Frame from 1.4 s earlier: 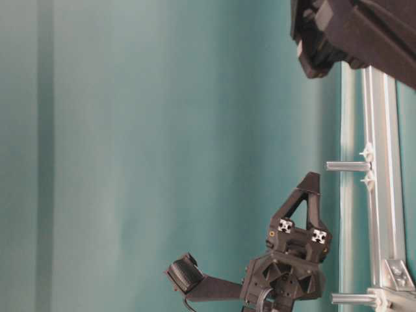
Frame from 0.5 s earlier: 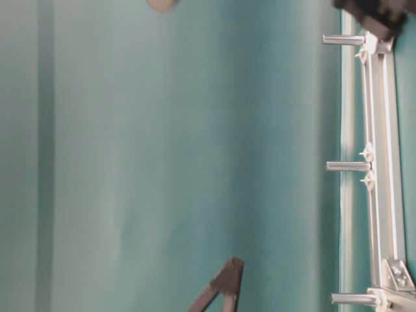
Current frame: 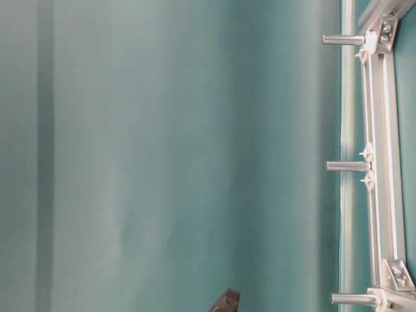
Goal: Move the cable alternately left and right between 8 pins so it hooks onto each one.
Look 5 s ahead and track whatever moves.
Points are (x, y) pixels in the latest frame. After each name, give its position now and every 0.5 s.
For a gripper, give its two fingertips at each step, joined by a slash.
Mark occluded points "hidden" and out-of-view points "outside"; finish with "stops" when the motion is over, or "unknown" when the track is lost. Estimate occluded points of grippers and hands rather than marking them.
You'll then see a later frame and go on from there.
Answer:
white flat cable: hidden hidden hidden hidden (406, 44) (408, 151) hidden hidden hidden hidden hidden
robot's left gripper: (211, 307)/outside outside outside outside outside outside outside outside outside outside outside
robot's right gripper: outside outside outside outside (403, 84)/(396, 70) (404, 188)/(400, 170) outside outside outside outside outside

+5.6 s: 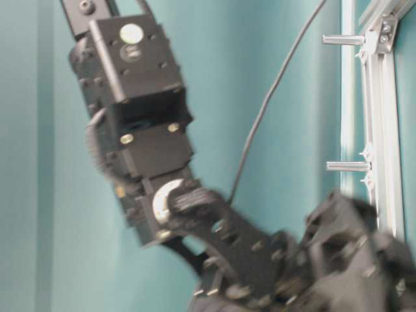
white flat cable: hidden (408, 246) (395, 251) (386, 294) hidden hidden hidden (376, 301) (368, 287) (362, 276) (363, 279)
robot's right gripper: outside outside (363, 268)/(360, 249) outside/(356, 310) outside outside outside (341, 310)/(340, 293) (341, 281)/(341, 263) (344, 275)/(344, 257) (349, 282)/(349, 264)

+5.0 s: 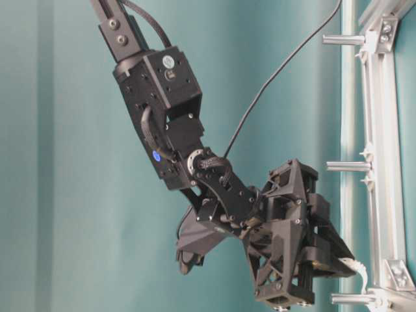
white flat cable: (363, 279) (374, 290) (370, 271) (368, 242) (362, 224) (359, 209) (359, 205) (356, 194) (350, 189) (349, 181) (348, 174)
robot's right gripper: (349, 282)/(349, 264) (372, 297)/(371, 279) (372, 251)/(371, 235) (371, 183)/(368, 168) (356, 142)/(349, 132) (349, 103)/(340, 98) (337, 94)/(326, 91) (333, 78)/(323, 74) (319, 68)/(309, 64) (315, 55)/(305, 51) (319, 40)/(308, 37)

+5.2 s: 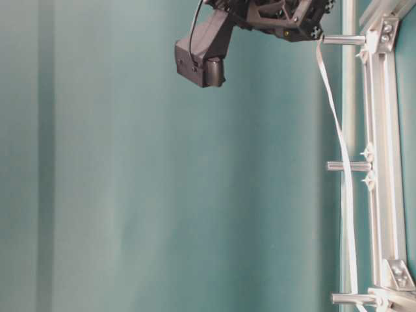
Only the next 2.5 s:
white flat cable: (348, 172) (355, 168) (357, 168) (361, 165) (363, 159) (363, 157)
robot's right gripper: (321, 37)/(310, 33) (352, 23)/(342, 19) (361, 31)/(354, 24) (378, 26)/(369, 14) (362, 28)/(347, 6) (329, 18)/(324, 1)

